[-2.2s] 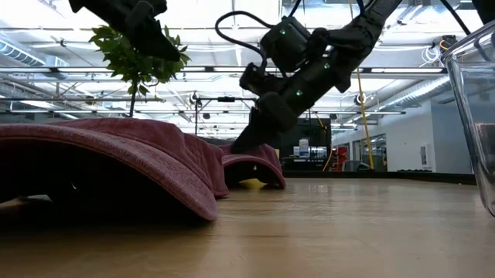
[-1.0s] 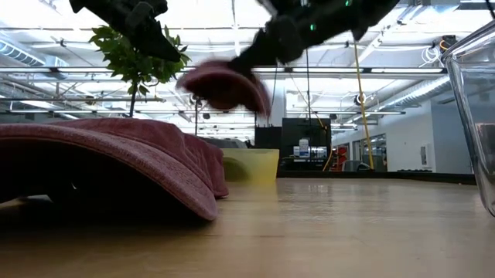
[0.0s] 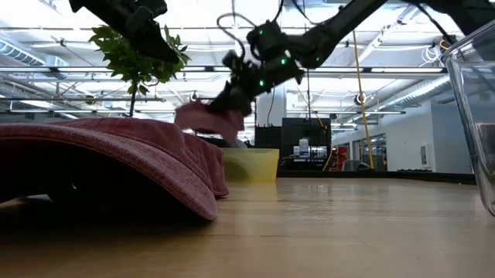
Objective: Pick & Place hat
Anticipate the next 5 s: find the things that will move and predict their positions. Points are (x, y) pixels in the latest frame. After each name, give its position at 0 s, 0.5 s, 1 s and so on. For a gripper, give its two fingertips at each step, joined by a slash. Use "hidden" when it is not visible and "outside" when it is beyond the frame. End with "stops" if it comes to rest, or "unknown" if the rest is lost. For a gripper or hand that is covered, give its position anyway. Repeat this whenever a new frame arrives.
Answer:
maroon baseball cap: (210, 122) (216, 132) (215, 135) (215, 137) (218, 139) (220, 140) (220, 142) (220, 145) (217, 146) (220, 143) (220, 142)
robot's left gripper: (179, 63)/(179, 62) (180, 62)/(180, 61) (180, 62)/(180, 61) (180, 63)/(180, 62) (195, 82)/(196, 81) (202, 120)/(204, 122) (198, 137)/(201, 139) (200, 140)/(202, 141) (196, 142)/(198, 144) (195, 143)/(198, 144) (194, 127)/(196, 128)
robot's right gripper: (215, 107)/(215, 107) (222, 120)/(222, 120) (224, 129)/(224, 127) (217, 123)/(218, 117) (224, 111)/(229, 107) (244, 131)/(247, 129) (246, 130)/(247, 130) (247, 148)/(248, 148) (247, 152)/(248, 152) (245, 137)/(246, 137) (249, 128)/(249, 128)

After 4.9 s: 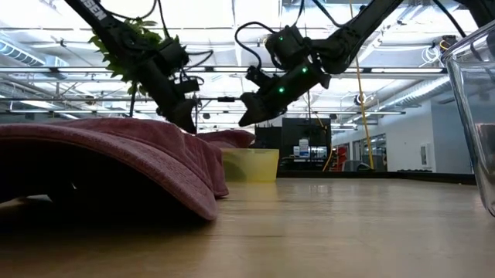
robot's left gripper: (195, 131)/(197, 132) (187, 118)/(188, 117) (183, 128)/(180, 126) (175, 157)/(174, 158) (174, 157)/(174, 158) (183, 123)/(182, 122) (187, 99)/(186, 98) (187, 100)/(186, 99) (187, 100)/(185, 99) (184, 97)/(183, 96) (178, 67)/(178, 65)
robot's right gripper: (246, 124)/(247, 124) (246, 125)/(247, 125) (245, 118)/(246, 118) (262, 86)/(262, 86) (263, 90)/(263, 91) (250, 59)/(248, 62) (265, 129)/(268, 129) (260, 153)/(264, 154) (258, 148)/(262, 148) (249, 112)/(252, 114) (223, 38)/(220, 46)

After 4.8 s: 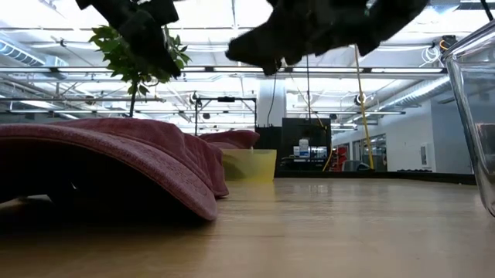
maroon baseball cap: (107, 168) (107, 168) (107, 168) (107, 168) (107, 168) (108, 168) (145, 148) (194, 120) (216, 106) (220, 108) (218, 117)
robot's left gripper: (181, 77)/(180, 75) (178, 62)/(178, 61) (180, 59)/(180, 57) (173, 65)/(172, 61) (171, 60)/(171, 56) (172, 60)/(171, 56) (172, 60)/(171, 56) (172, 60)/(171, 56) (184, 44)/(184, 40) (187, 40)/(187, 35) (189, 38)/(190, 34)
robot's right gripper: (232, 50)/(230, 57) (195, 46)/(192, 55) (165, 66)/(162, 76) (141, 78)/(138, 95) (146, 113)/(145, 122) (155, 135)/(156, 139) (168, 136)/(167, 136) (211, 84)/(211, 84) (226, 93)/(226, 93) (229, 89)/(229, 89) (227, 98)/(227, 98)

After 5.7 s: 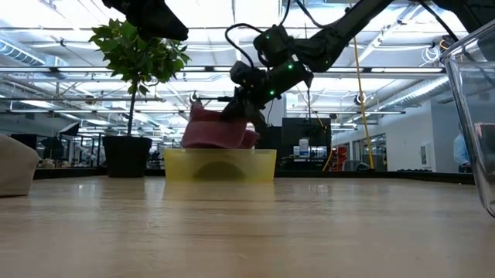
robot's left gripper: (189, 39)/(189, 35) (188, 40)/(188, 36) (182, 50)/(182, 47) (180, 54)/(181, 51) (167, 73)/(169, 72) (177, 86)/(180, 86) (188, 98)/(191, 96) (204, 119)/(205, 116) (212, 129)/(215, 127) (225, 134)/(229, 133) (223, 142)/(226, 142)
robot's right gripper: (227, 116)/(227, 116) (228, 119)/(228, 118) (227, 120)/(227, 116) (231, 112)/(232, 106) (238, 94)/(241, 89) (234, 104)/(237, 107) (245, 115)/(250, 119) (249, 119)/(254, 123) (250, 84)/(254, 89) (273, 79)/(276, 83) (275, 78)/(279, 82)

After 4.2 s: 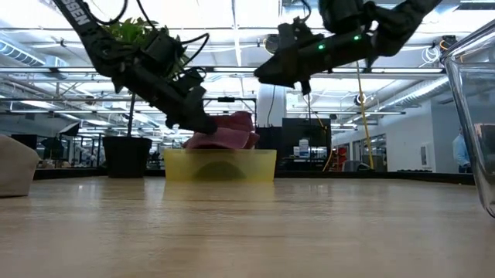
robot's left gripper: (216, 131)/(219, 130) (225, 142)/(228, 142) (222, 136)/(225, 135) (216, 113)/(220, 114) (222, 145)/(226, 146) (219, 154)/(223, 155) (222, 146)/(225, 147) (217, 107)/(219, 106) (182, 94)/(181, 90) (135, 89)/(132, 83) (74, 88)/(66, 78)
robot's right gripper: (258, 75)/(261, 80) (275, 78)/(279, 83) (275, 76)/(278, 80) (275, 74)/(278, 78) (274, 75)/(278, 79) (274, 75)/(278, 79) (273, 68)/(277, 73) (272, 60)/(276, 65) (268, 41)/(271, 47) (269, 32)/(271, 37) (268, 42)/(268, 48)

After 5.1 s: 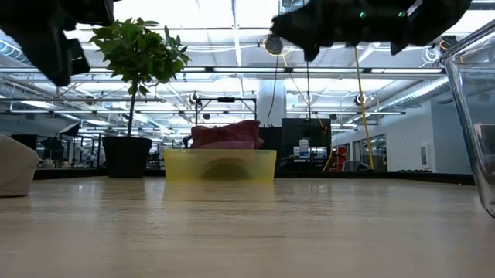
beige baseball cap: (12, 166) (12, 166) (12, 166) (12, 166) (13, 166) (16, 165) (50, 157) (129, 137) (208, 117) (247, 100) (275, 85)
robot's left gripper: (62, 89)/(54, 80) outside outside outside outside outside outside (91, 141)/(89, 141) (209, 98)/(208, 97) (254, 105)/(254, 103) (282, 69)/(282, 69)
robot's right gripper: (271, 25)/(271, 32) (315, 15)/(309, 25) (314, 21)/(310, 29) (313, 25)/(309, 32) (310, 32)/(307, 37) (309, 30)/(306, 36) (311, 34)/(308, 40) (325, 17)/(317, 22) (322, 24)/(316, 28) (333, 49)/(325, 49) (359, 27)/(338, 19)

